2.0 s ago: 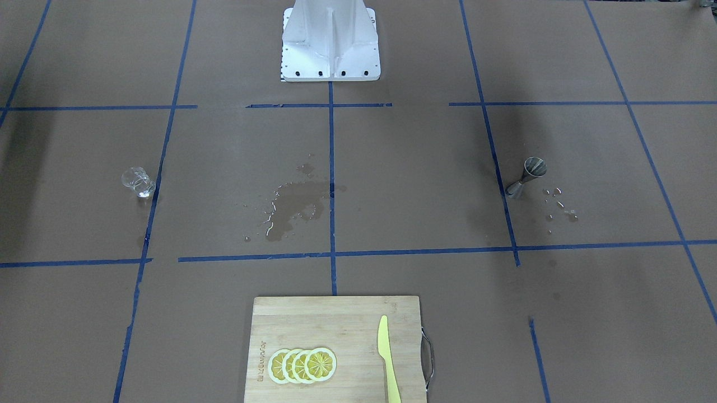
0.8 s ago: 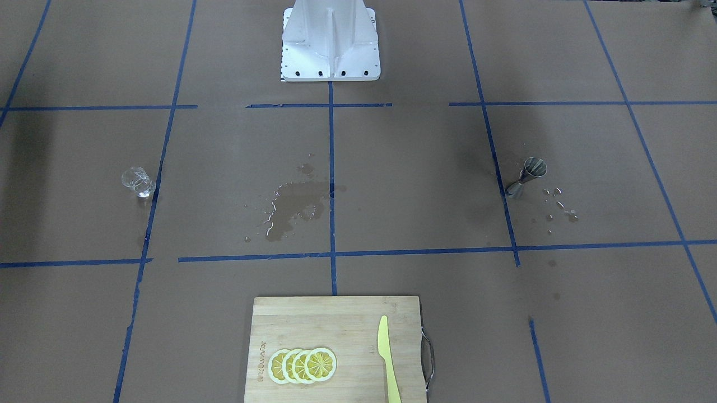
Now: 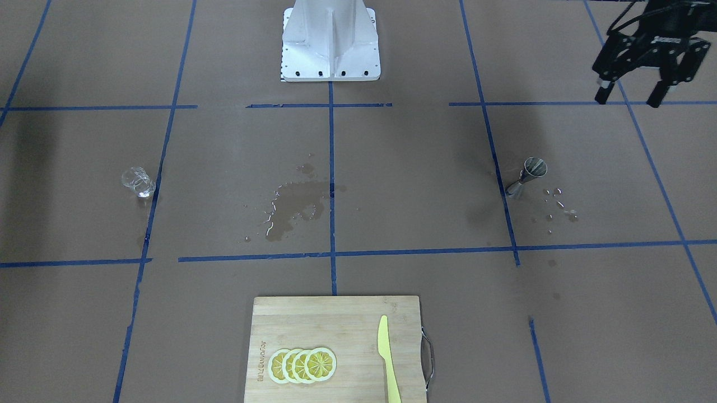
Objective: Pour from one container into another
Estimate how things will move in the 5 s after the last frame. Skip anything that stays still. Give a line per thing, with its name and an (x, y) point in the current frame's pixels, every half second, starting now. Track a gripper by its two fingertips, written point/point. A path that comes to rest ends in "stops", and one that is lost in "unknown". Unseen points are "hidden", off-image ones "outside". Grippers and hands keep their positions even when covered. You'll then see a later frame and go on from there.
steel double-cone jigger: (527, 177) (527, 177) (527, 177) (527, 177) (527, 177) (527, 177) (527, 177) (527, 177) (526, 173) (525, 168) (521, 162)
robot's left gripper: (628, 107)/(582, 105) (572, 111)/(534, 112) (551, 133)/(515, 138) (537, 159)/(501, 165) (534, 170)/(498, 178) (534, 175)/(500, 183) (536, 178)/(505, 185) (537, 180)/(509, 186) (537, 183)/(512, 189) (527, 188)/(519, 190) (525, 175)/(517, 176)
robot's right gripper: outside outside outside (46, 108)/outside (69, 113)/(21, 113) (81, 115)/(33, 115) (90, 116)/(43, 116) (92, 116)/(45, 116) (93, 116)/(46, 116) (94, 116)/(47, 116) (100, 119)/(52, 119)

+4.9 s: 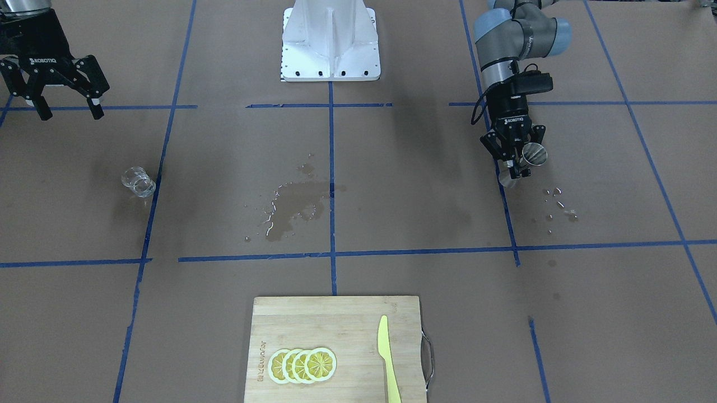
steel double-cone jigger: (524, 163) (510, 157) (495, 150) (478, 149) (458, 155) (455, 157) (455, 160) (455, 162) (455, 164) (453, 163) (443, 160)
robot's left gripper: (526, 178)/(518, 179) (515, 169)/(506, 169) (493, 165)/(483, 164) (458, 168)/(448, 166) (454, 171)/(444, 169) (455, 174)/(445, 172) (456, 176)/(446, 175) (457, 179)/(447, 178) (456, 180)/(446, 178) (454, 179)/(445, 177) (423, 177)/(413, 175)
robot's right gripper: (97, 118)/(49, 118) (115, 126)/(69, 126) (126, 144)/(82, 146) (149, 160)/(107, 163) (161, 174)/(120, 176) (167, 183)/(128, 184) (162, 187)/(124, 188) (160, 189)/(123, 190) (157, 192)/(132, 193) stops

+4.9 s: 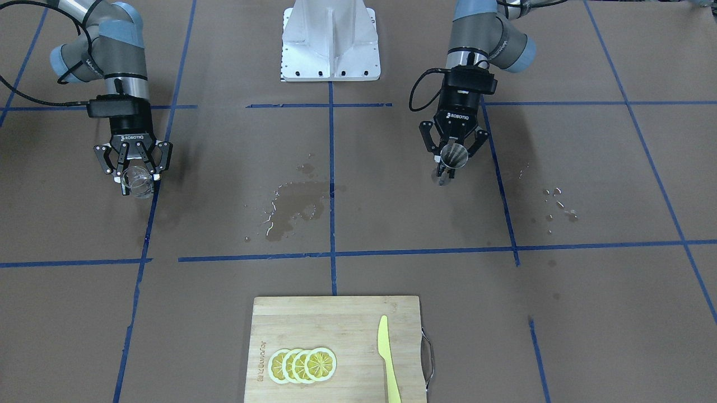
small clear glass cup: (138, 181) (158, 178) (179, 175) (206, 161) (232, 148) (248, 139) (254, 136) (258, 134) (257, 132) (256, 131) (258, 125)
steel double-cone jigger: (450, 161) (410, 153) (371, 144) (352, 142) (332, 140) (316, 139) (304, 138) (294, 138) stops
robot's left gripper: (430, 177)/(421, 175) (392, 170)/(382, 167) (364, 157)/(355, 154) (336, 151)/(328, 146) (327, 154)/(319, 149) (314, 155)/(306, 150) (301, 154)/(293, 149) (296, 154)/(288, 149) stops
robot's right gripper: (154, 191)/(129, 193) (176, 188)/(149, 193) (201, 188)/(174, 196) (224, 179)/(196, 187) (246, 166)/(220, 171) (263, 155)/(241, 159) (268, 153)/(248, 157) (267, 152)/(248, 154) (269, 151)/(252, 153) (264, 151)/(251, 150) (268, 145)/(257, 142)

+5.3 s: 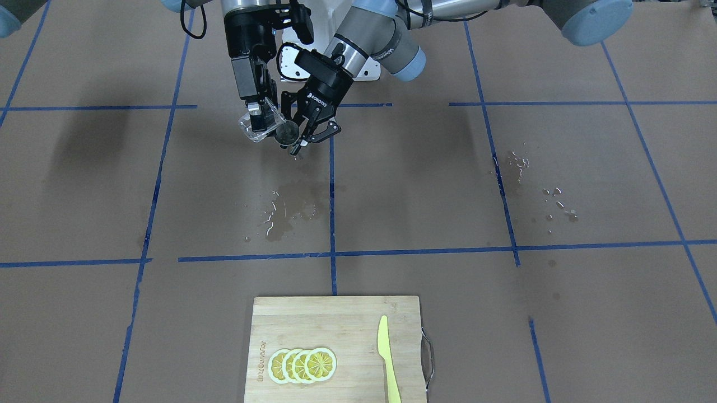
small clear glass cup: (260, 122) (258, 120) (261, 116) (265, 112) (268, 108) (269, 99) (264, 89) (251, 81) (239, 72) (211, 90) (177, 113)
steel double-cone jigger: (290, 138) (289, 138) (289, 138) (290, 138) (290, 138) (290, 137) (291, 136) (295, 136) (298, 136) (324, 142) (358, 152)
robot's left gripper: (291, 153)/(284, 148) (292, 153)/(284, 148) (292, 154)/(284, 149) (292, 154)/(284, 149) (292, 154)/(284, 148) (292, 154)/(284, 148) (292, 153)/(284, 147) (294, 152)/(286, 146) (298, 152)/(291, 147) (314, 154)/(306, 149) (353, 169)/(344, 164)
robot's right gripper: (267, 143)/(258, 139) (263, 142)/(256, 136) (262, 140)/(255, 133) (264, 135)/(259, 127) (270, 130)/(267, 121) (272, 127)/(268, 118) (273, 116)/(264, 105) (273, 111)/(258, 101) (247, 99)/(220, 89) (219, 112)/(186, 104) (197, 137)/(163, 135)

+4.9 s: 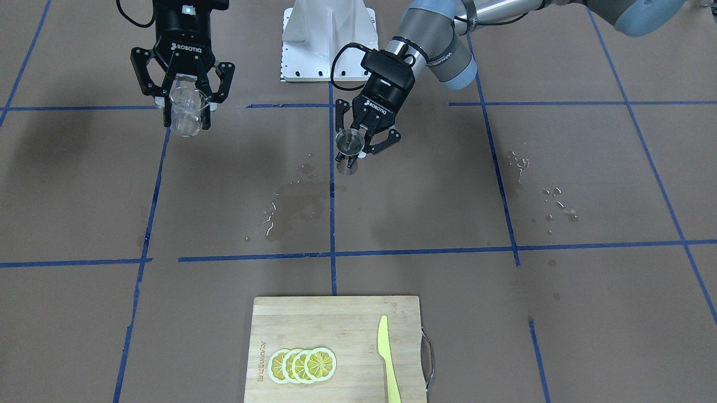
small clear glass cup: (186, 109) (143, 133) (100, 157) (91, 175) (82, 193) (79, 197) (77, 198) (80, 197) (84, 196) (89, 195) (91, 194)
steel double-cone jigger: (348, 149) (400, 164) (451, 178) (498, 175) (544, 172) (549, 168) (543, 163) (537, 164) (531, 166) (525, 168) (524, 168)
robot's left gripper: (346, 166)/(337, 160) (392, 183)/(382, 178) (453, 196)/(443, 193) (514, 193)/(504, 191) (549, 186)/(540, 186) (559, 181)/(551, 182) (545, 177)/(536, 177) (538, 179)/(529, 179) (530, 179)/(522, 180) (526, 181)/(517, 181) (529, 181)/(515, 181)
robot's right gripper: (204, 131)/(170, 128) (153, 163)/(122, 162) (114, 177)/(88, 173) (112, 197)/(89, 193) (98, 212)/(75, 210) (90, 214)/(67, 213) (90, 215)/(66, 214) (101, 212)/(77, 210) stops

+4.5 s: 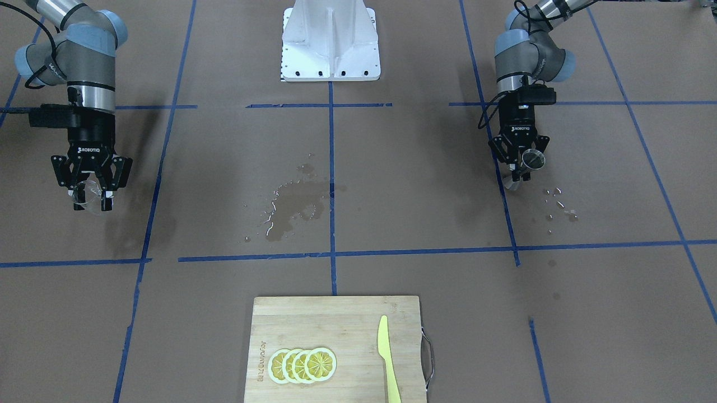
small clear glass cup: (88, 195) (90, 194) (93, 194) (95, 193) (99, 192) (102, 192) (112, 189) (126, 185) stops
robot's left gripper: (526, 181)/(517, 181) (529, 181)/(515, 181) (531, 178)/(508, 179) (534, 172)/(496, 171) (535, 163)/(498, 160) (527, 151)/(491, 146) (527, 134)/(491, 126) (525, 123)/(488, 114) (517, 109)/(480, 98) (515, 102)/(478, 91) (514, 101)/(476, 89)
robot's right gripper: (103, 211)/(80, 210) (103, 212)/(80, 210) (107, 210)/(83, 209) (109, 209)/(86, 208) (111, 209)/(88, 207) (112, 209)/(89, 208) (129, 202)/(107, 201) (142, 195)/(120, 194) (147, 193)/(119, 192) (155, 188)/(114, 187) (155, 188)/(115, 187)

